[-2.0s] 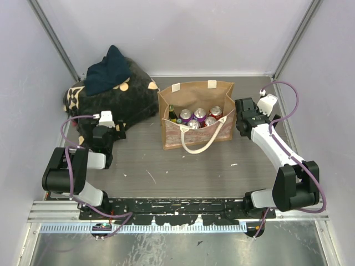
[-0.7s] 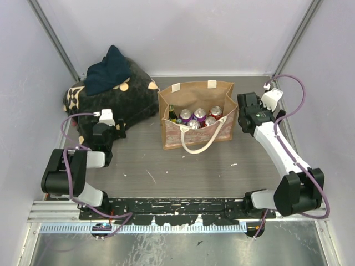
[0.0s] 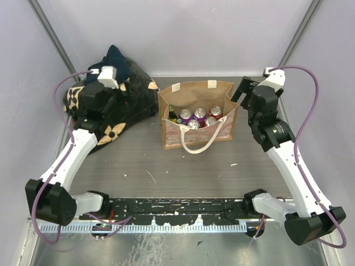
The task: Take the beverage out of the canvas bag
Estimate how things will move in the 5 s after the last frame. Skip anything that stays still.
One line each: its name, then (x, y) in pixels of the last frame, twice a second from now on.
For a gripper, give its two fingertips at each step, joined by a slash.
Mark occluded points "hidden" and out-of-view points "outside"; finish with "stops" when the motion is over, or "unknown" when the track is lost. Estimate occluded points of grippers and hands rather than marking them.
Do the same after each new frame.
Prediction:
brown canvas bag: (197, 115) (197, 115) (196, 116) (196, 118) (195, 119) (195, 119) (196, 121) (197, 123) stops
robot's left gripper: (119, 91)/(138, 91) (140, 103)/(158, 108) (151, 110)/(167, 116) (165, 121)/(181, 128) (156, 112)/(175, 117) (166, 107)/(184, 111) (170, 125)/(172, 125) (167, 139)/(167, 139) (165, 141)/(165, 141) stops
robot's right gripper: (239, 89)/(260, 96) (213, 100)/(228, 99) (202, 124)/(214, 120) (202, 136)/(213, 132) (199, 141)/(210, 137) (198, 143)/(210, 138) (197, 143)/(210, 139) (199, 139)/(211, 136) (190, 120)/(202, 117) (177, 123)/(191, 118) (176, 127)/(187, 123)

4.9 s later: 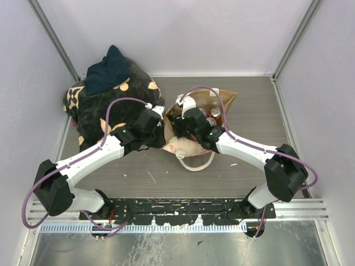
clear glass bottle: hidden hidden (180, 113) (200, 93) hidden hidden hidden (252, 127) stops
robot's right gripper: (176, 128)/(187, 123) (179, 124)/(184, 122) (178, 118)/(183, 115) (198, 87)/(206, 84) (268, 78)/(278, 80) (294, 92)/(302, 95) (268, 113)/(275, 115) (257, 117)/(263, 119) (252, 111)/(269, 118) (236, 93)/(255, 97) (193, 106)/(199, 105)

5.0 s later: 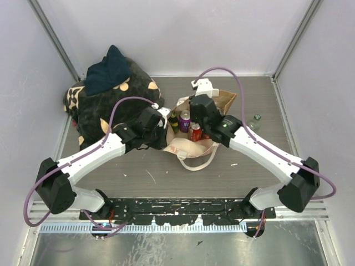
robot's right gripper: (193, 109)/(199, 108) (211, 122)/(222, 123) (208, 123)/(225, 125) (205, 123)/(219, 125) (202, 121)/(216, 123) (206, 120)/(218, 123) (205, 120)/(220, 123) (204, 122)/(218, 125) (204, 122)/(217, 125) (203, 124)/(217, 126) (203, 125)/(217, 127)

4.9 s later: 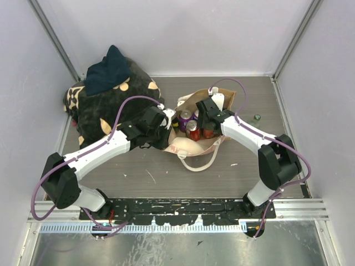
red cola can: (209, 127) (209, 122) hidden hidden hidden hidden (244, 151) stops
robot's right gripper: (203, 125)/(217, 127) (200, 110)/(216, 109) (211, 85)/(230, 85) (260, 104)/(279, 113) (243, 147)/(258, 153) (241, 147)/(254, 154) (239, 139)/(258, 149) (228, 89)/(246, 95) (201, 102)/(206, 103) (209, 111)/(225, 115) (209, 110)/(226, 116)

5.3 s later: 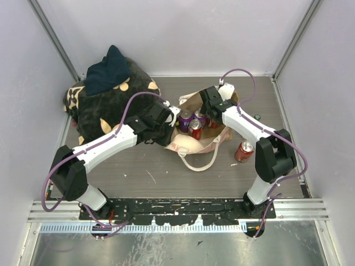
robot's right gripper: (209, 111)/(224, 117) (211, 112)/(223, 116) (211, 112)/(223, 116) (218, 106)/(218, 106) (210, 87)/(210, 87) (208, 93)/(218, 94) (214, 109)/(225, 112) (209, 109)/(225, 116) (210, 109)/(223, 117) (212, 109)/(223, 117) (212, 109)/(223, 116)

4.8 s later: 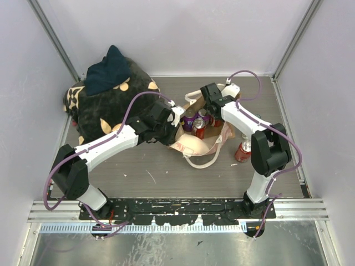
red cola can: (217, 116) (217, 116) (217, 115) (217, 115) (217, 117) (211, 110) (212, 106) (220, 123) (226, 149) (227, 156) (225, 156)
robot's left gripper: (171, 140)/(174, 141) (172, 139)/(174, 141) (171, 138)/(174, 140) (170, 138)/(173, 140) (169, 139)/(171, 141) (168, 139)/(171, 140) (168, 138)/(170, 140) (167, 134)/(170, 136) (165, 131)/(168, 133) stops
robot's right gripper: (213, 109)/(223, 116) (212, 109)/(224, 116) (211, 109)/(223, 116) (211, 108)/(223, 114) (210, 110)/(223, 114) (206, 102)/(221, 104) (205, 94)/(222, 95) (228, 119)/(245, 121) (224, 148)/(239, 150) (221, 149)/(235, 151) (218, 151)/(232, 153)

